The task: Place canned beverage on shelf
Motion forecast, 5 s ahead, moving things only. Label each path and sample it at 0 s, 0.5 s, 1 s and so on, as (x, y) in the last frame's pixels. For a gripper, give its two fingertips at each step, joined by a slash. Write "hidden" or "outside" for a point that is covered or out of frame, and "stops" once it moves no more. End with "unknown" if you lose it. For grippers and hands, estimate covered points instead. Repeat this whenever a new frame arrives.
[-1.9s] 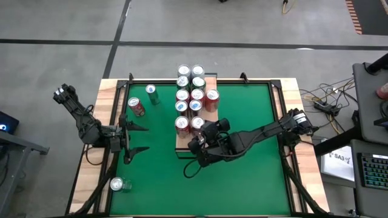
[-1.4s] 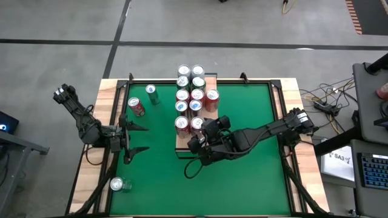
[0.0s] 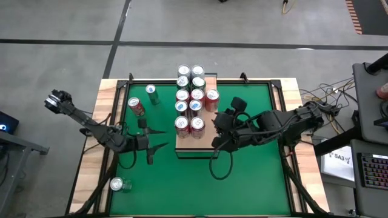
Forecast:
robot's left gripper: (167, 133)/(169, 142) (170, 136)/(171, 137) (173, 128)/(173, 128) (173, 127)/(173, 127) (171, 127)/(171, 127) (151, 124)/(151, 124) (135, 164)/(135, 164) (116, 176)/(116, 176) (115, 183)/(115, 192) (117, 176)/(116, 194) (119, 176)/(118, 193)
robot's right gripper: (213, 120)/(215, 115) (211, 121)/(211, 121) (209, 119)/(209, 119) (209, 119)/(209, 119) (208, 120)/(208, 120) (207, 121)/(208, 121) (208, 125)/(208, 125) (207, 127)/(207, 127) (204, 127)/(204, 127) stops

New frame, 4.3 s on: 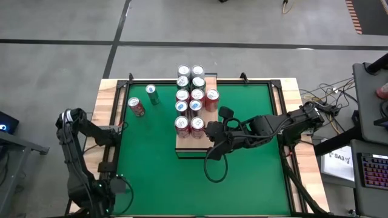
green soda can: (121, 184) (121, 184) (122, 184) (126, 185) (146, 182) (155, 184) (165, 185) (169, 185) (177, 177) (191, 157) (201, 133)
robot's left gripper: (115, 179)/(114, 195) (118, 174)/(117, 191) (120, 176)/(120, 192) (124, 179)/(123, 194) (146, 173)/(141, 188) (157, 176)/(150, 191) (169, 176)/(162, 188) (175, 177)/(169, 189) (176, 174)/(169, 189) (167, 163)/(163, 176) (159, 149)/(157, 165)
robot's right gripper: (204, 130)/(204, 130) (204, 130)/(204, 130) (204, 130)/(204, 130) (204, 130)/(204, 130) (195, 157)/(195, 155) (179, 179)/(178, 163) (177, 190)/(174, 172) (178, 195)/(174, 177) (179, 193)/(175, 178) (195, 163)/(195, 147) (201, 142)/(202, 125)

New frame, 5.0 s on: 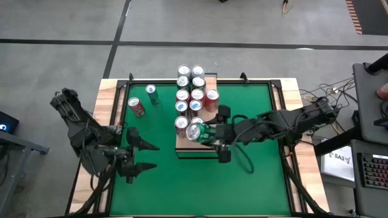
green soda can: (201, 133) (216, 81) (224, 67) (221, 76) (218, 79) (216, 82) (213, 85) stops
robot's left gripper: (159, 149)/(157, 165) (155, 113)/(159, 129) (156, 98)/(161, 112) (155, 92)/(161, 106) stops
robot's right gripper: (201, 142)/(202, 125) (209, 90)/(215, 76) (218, 73)/(224, 64) (216, 81)/(221, 73) (213, 85)/(218, 76) (210, 91)/(215, 81) stops

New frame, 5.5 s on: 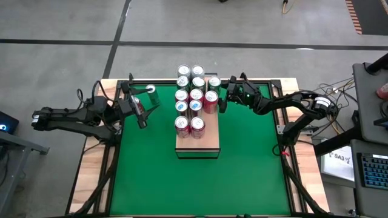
robot's right gripper: (208, 94)/(213, 84) (208, 94)/(213, 84) (206, 94)/(210, 84) (206, 94)/(210, 84) (206, 94)/(211, 84) (207, 93)/(212, 83) (207, 94)/(212, 84) (207, 94)/(212, 84) (207, 95)/(213, 84) (209, 92)/(214, 80) (211, 89)/(216, 77)

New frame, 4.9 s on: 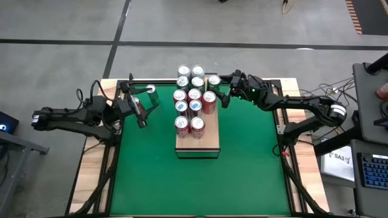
robot's left gripper: (152, 88)/(159, 103) (152, 88)/(159, 103) (156, 89)/(163, 102) (159, 98)/(163, 109) (162, 100)/(164, 104) (168, 101)/(169, 102) (170, 101)/(170, 101) (172, 101)/(172, 101) stops
robot's right gripper: (210, 89)/(216, 77) (213, 86)/(219, 74) (220, 80)/(225, 68) (223, 78)/(231, 72) (224, 78)/(226, 77) (222, 80)/(222, 80) (218, 82)/(219, 82) (219, 82)/(219, 82) (219, 82)/(219, 82) (222, 83)/(222, 83) (214, 106)/(214, 105)

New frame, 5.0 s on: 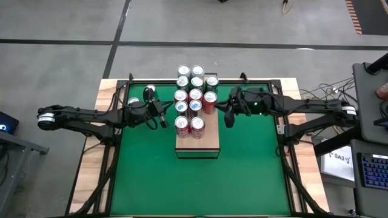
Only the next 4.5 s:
robot's left gripper: (174, 102)/(174, 102) (174, 102)/(174, 102) (174, 101)/(174, 101) (170, 99)/(170, 99) (166, 104)/(166, 104) (172, 106)/(172, 106) (173, 105)/(173, 105) (174, 107)/(174, 107) (172, 109)/(172, 109) (181, 105)/(181, 105)
robot's right gripper: (214, 106)/(214, 105) (212, 105)/(212, 105) (213, 104)/(213, 104) (211, 100)/(211, 100) (198, 98)/(198, 97) (194, 99)/(194, 99) (193, 104)/(193, 104) (191, 101)/(191, 101) (200, 103)/(200, 103) (203, 104)/(203, 104)

